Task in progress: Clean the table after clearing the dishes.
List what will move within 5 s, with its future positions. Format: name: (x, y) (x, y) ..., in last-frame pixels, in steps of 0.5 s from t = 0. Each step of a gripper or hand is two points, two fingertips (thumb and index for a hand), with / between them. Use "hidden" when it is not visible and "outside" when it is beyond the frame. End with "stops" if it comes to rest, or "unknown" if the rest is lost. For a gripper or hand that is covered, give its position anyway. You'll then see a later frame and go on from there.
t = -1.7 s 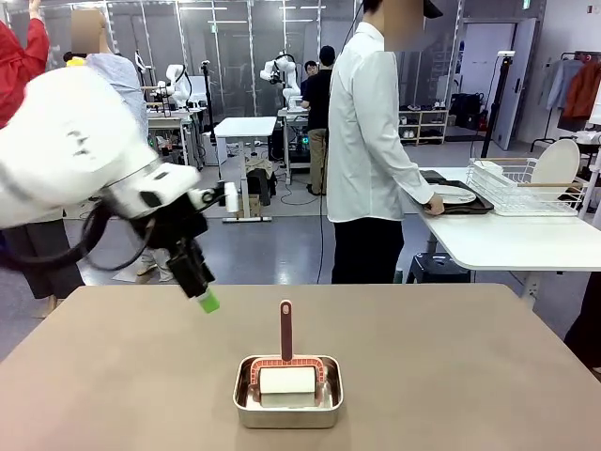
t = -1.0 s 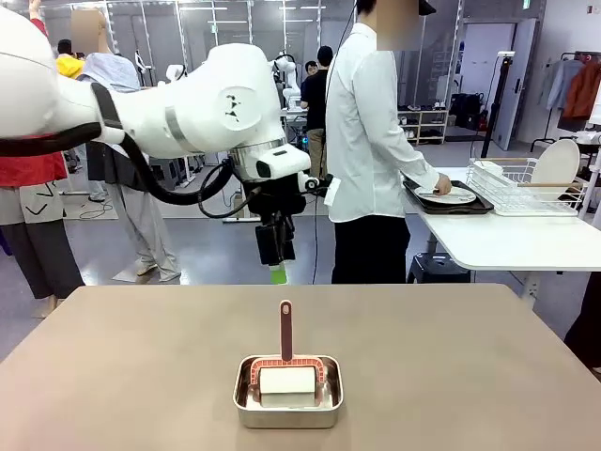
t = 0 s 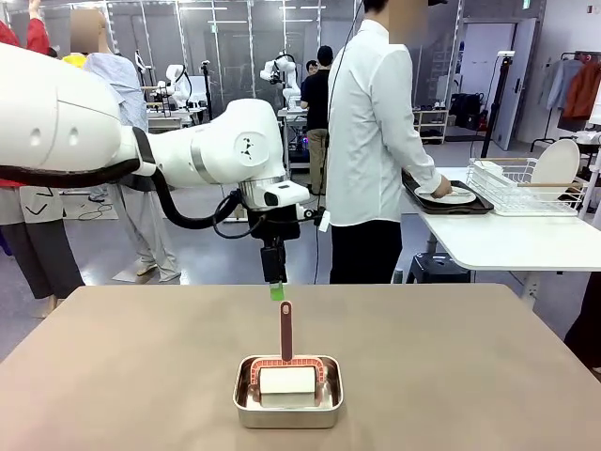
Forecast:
pink lint roller: (287, 362) (287, 362) (287, 362) (287, 362) (287, 362) (288, 347) (266, 307) (228, 281) (218, 289) (210, 299) (211, 314)
dark gray dishcloth: (413, 176) (425, 165) (437, 154) (449, 144) (449, 131) (444, 131) (433, 131) (421, 144) hidden hidden hidden
light-colored utensil: (449, 193) (450, 175) (450, 157) (451, 139) (447, 127) (444, 126) (459, 136) (488, 163) (489, 167) stops
light-colored utensil: (450, 196) (450, 196) (450, 196) (450, 196) (450, 196) (450, 196) (450, 196) (450, 196) (450, 196) (451, 191) (454, 166)
hand on the left: (449, 191)/(441, 197) (448, 175)/(443, 181) (447, 159)/(444, 165) (446, 144)/(445, 148) (441, 135)/(444, 138) (441, 131)/(445, 135) (462, 135)/(464, 142) (485, 156)/(482, 165) (462, 176)/(459, 184) (445, 188)/(442, 195) (453, 167)/(454, 174)
hand on the right: (406, 172)/(409, 176) outside outside outside (439, 125)/(449, 126) (435, 124)/(444, 126) (433, 116)/(441, 120) outside outside outside outside
robot's left gripper: (279, 299)/(284, 282) (283, 311)/(286, 296) (288, 327)/(289, 313) (288, 336)/(288, 334) (287, 338)/(287, 335) (286, 334)/(285, 332) (271, 273)/(266, 272) (204, 267)/(197, 269) (202, 280)/(195, 282) (197, 279)/(191, 282) (186, 286)/(181, 292)

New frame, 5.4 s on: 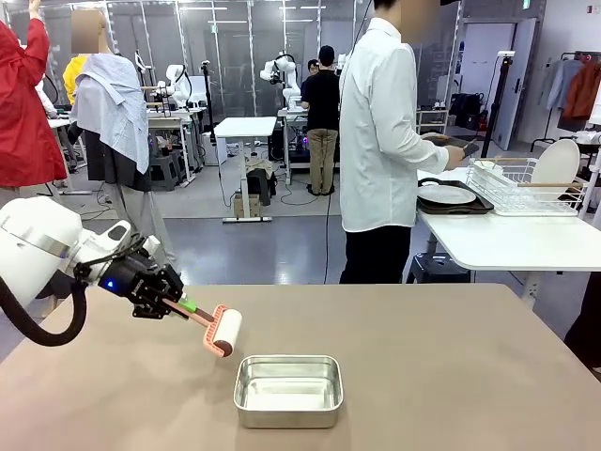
pink lint roller: (211, 326) (205, 336) (196, 340) (175, 337) (146, 333) (113, 328) (92, 324) (99, 273) (100, 281) (100, 282) (115, 285)
white plate: (445, 195) (445, 195) (445, 195) (445, 195) (445, 195) (445, 195) (445, 195) (445, 195) (438, 180) (444, 163) (446, 159)
dark gray dishcloth: (445, 145) (449, 133) (449, 133) (442, 133) (431, 133) (416, 152) (409, 158) (426, 152) (435, 157) (441, 154) (456, 145)
light-colored utensil: (457, 147) (451, 138) (446, 137) (454, 152) (471, 168) (497, 170) (502, 169) stops
hand on the left: (460, 150)/(463, 157) (449, 148)/(452, 154) (443, 144)/(446, 151) (452, 155)/(454, 162) (470, 168)/(469, 177) (493, 160)/(489, 169) (481, 167)/(476, 177) (453, 198)/(448, 208) (448, 169)/(443, 179) (448, 153)/(443, 164) (453, 147)/(444, 160)
hand on the right: (437, 135)/(449, 138) (442, 124)/(452, 123) (439, 126)/(449, 124) outside outside outside outside outside (419, 143)/(428, 148) outside (432, 137)/(442, 138)
robot's left gripper: (194, 310)/(189, 316) (191, 326)/(187, 332) (177, 327)/(173, 333) (159, 324)/(154, 330) (134, 316)/(128, 321) (102, 310)/(95, 314) (79, 309)/(71, 312) (83, 257)/(76, 260) (84, 263)/(77, 266) stops

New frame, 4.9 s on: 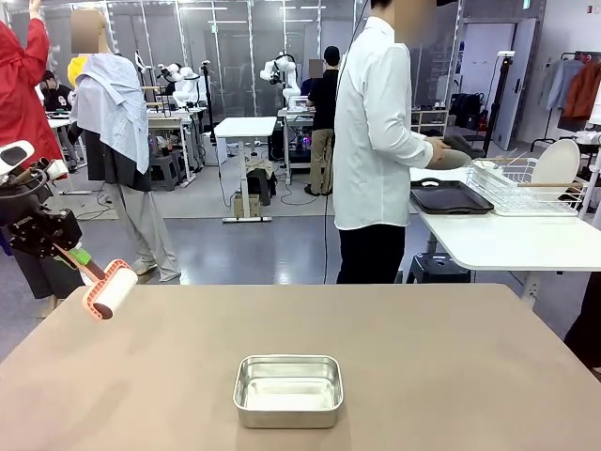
pink lint roller: (100, 282) (174, 297) (247, 312) (292, 327) (293, 341) (294, 354) (294, 363) stops
white plate: (441, 160) (463, 156) (484, 152) (503, 152) (518, 159) (533, 167) (542, 171) stops
dark gray dishcloth: (456, 147) (455, 140) (453, 133) (452, 129) hidden hidden hidden hidden (427, 175) stops
hand on the left: (450, 147)/(440, 160) (466, 147)/(457, 159) (482, 147)/(474, 158) (500, 148)/(494, 158) (522, 149)/(519, 160) (544, 150)/(544, 163) (520, 166)/(521, 178) (429, 204)/(424, 212) (381, 226)/(371, 232) (395, 223)/(386, 229) (392, 224)/(383, 230)
hand on the right: (432, 138)/(442, 139) (432, 133)/(442, 133) (431, 128)/(442, 127) (431, 125)/(442, 124) outside outside outside outside (411, 175)/(420, 173) (408, 177)/(417, 174) outside
robot's left gripper: (84, 262)/(77, 265) (183, 236)/(178, 235) (280, 265)/(280, 258) (294, 308)/(294, 301) (300, 333)/(299, 327) (300, 345)/(297, 339) (300, 346)/(292, 328) (302, 334)/(293, 313) (305, 330)/(293, 304) (305, 330)/(293, 305) (305, 321)/(292, 298)

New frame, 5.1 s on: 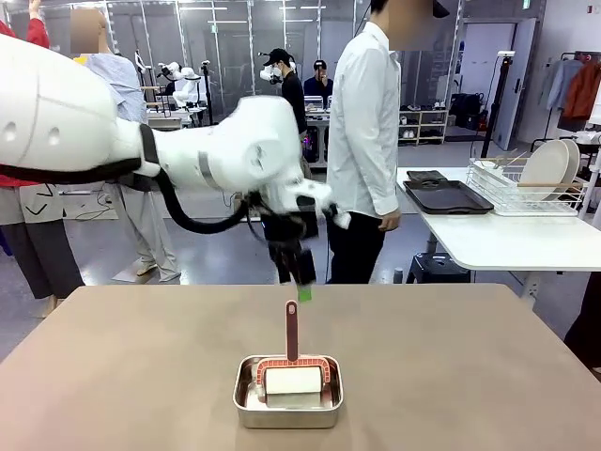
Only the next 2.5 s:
hand on the left: (391, 225)/(381, 230) (340, 232)/(333, 241) (307, 237)/(302, 247) (274, 242)/(271, 252) (251, 250)/(249, 260) (265, 264)/(263, 276)
hand on the right: outside (377, 210)/(377, 218) (363, 225)/(363, 234) (348, 240)/(349, 251) (342, 257)/(344, 268) (363, 272)/(366, 284)
robot's left gripper: (306, 306)/(290, 286) (227, 197)/(206, 214) (38, 220)/(27, 259) outside outside outside

